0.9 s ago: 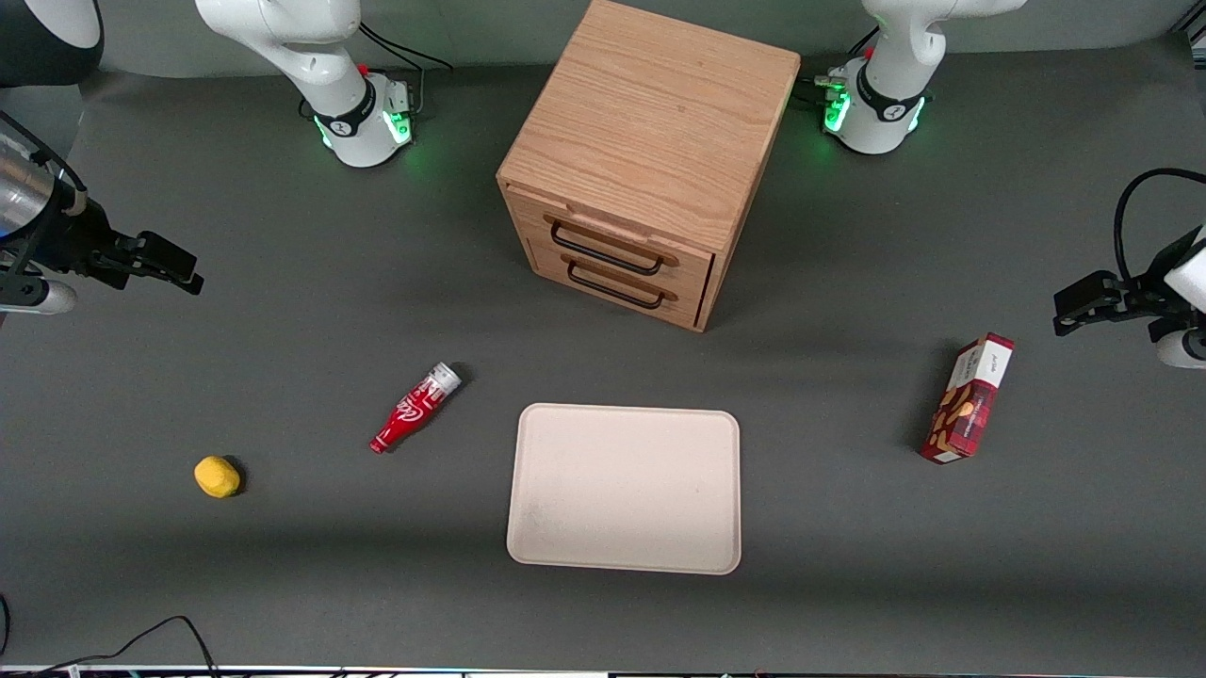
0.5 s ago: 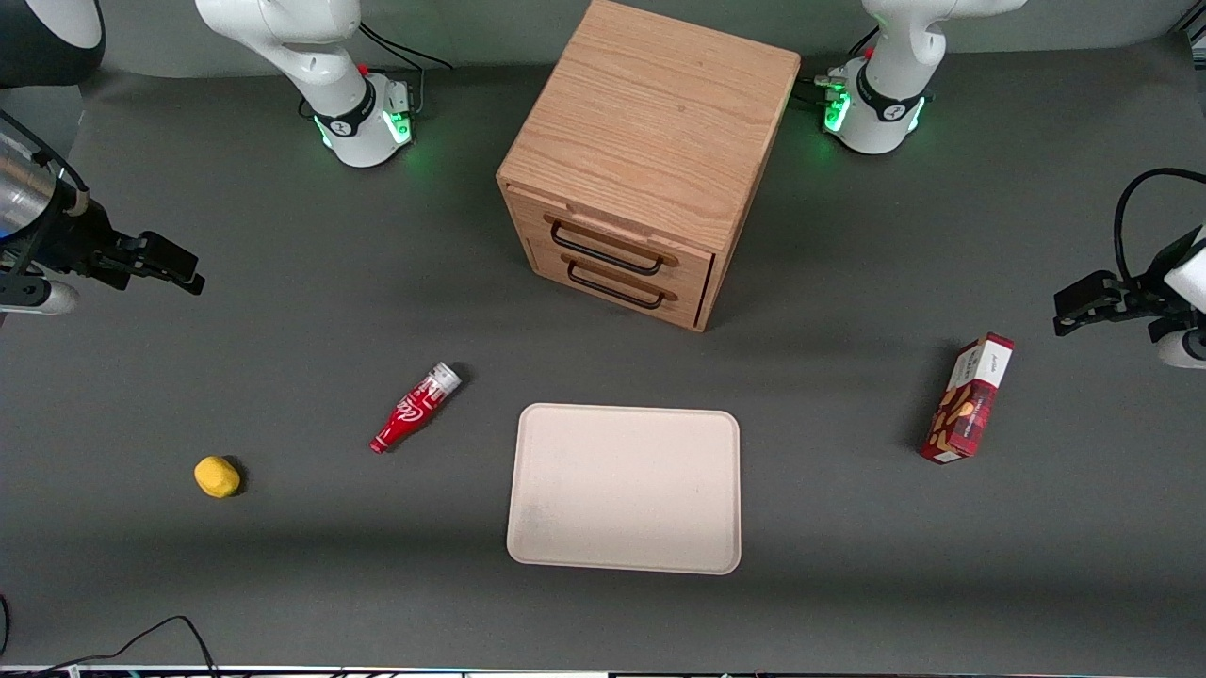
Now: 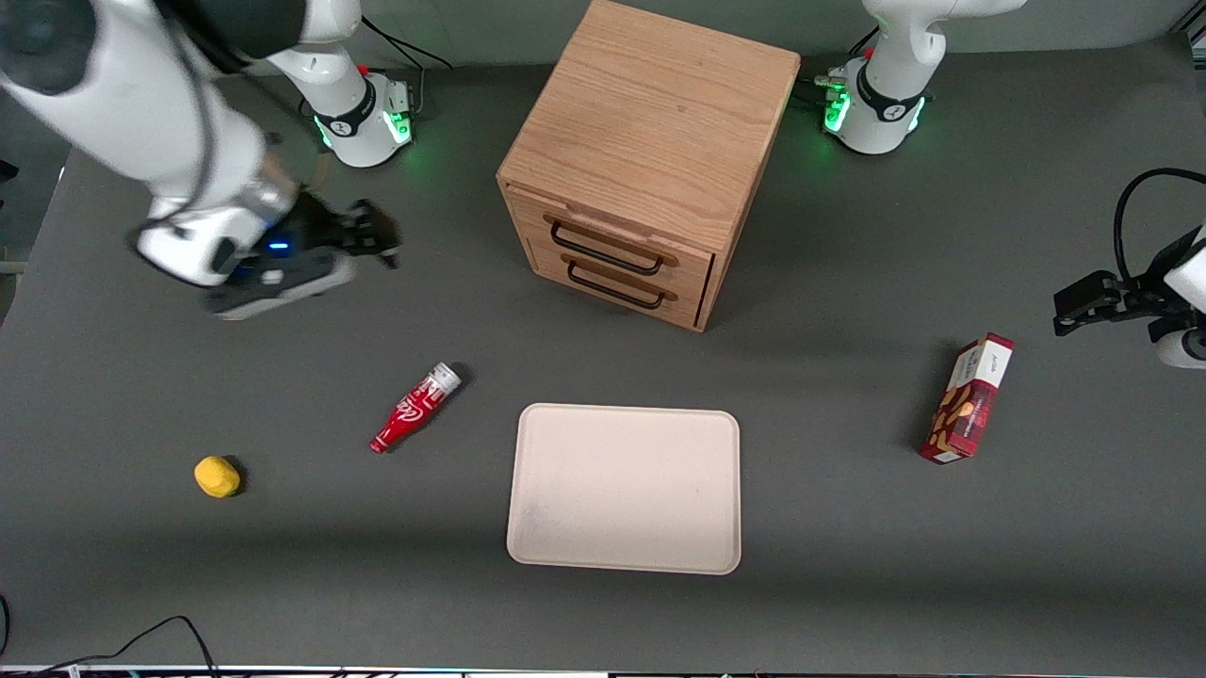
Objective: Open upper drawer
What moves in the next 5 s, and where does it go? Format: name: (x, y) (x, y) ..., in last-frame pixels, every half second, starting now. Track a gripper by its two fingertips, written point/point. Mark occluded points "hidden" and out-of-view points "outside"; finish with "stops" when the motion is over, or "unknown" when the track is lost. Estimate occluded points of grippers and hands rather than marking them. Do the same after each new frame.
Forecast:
wooden upper drawer with black handle: (639, 181) (639, 181) (639, 181) (639, 181) (630, 201) (605, 253) (588, 289) (582, 303) stops
gripper: (326, 288)/(395, 262) (505, 282)/(557, 237) (566, 298)/(601, 247) (575, 309)/(607, 259) (566, 333)/(595, 282) (516, 398)/(550, 347) (483, 448)/(522, 397) (483, 454)/(525, 404) (458, 459)/(507, 408) (371, 438)/(429, 394) (181, 325)/(251, 319)

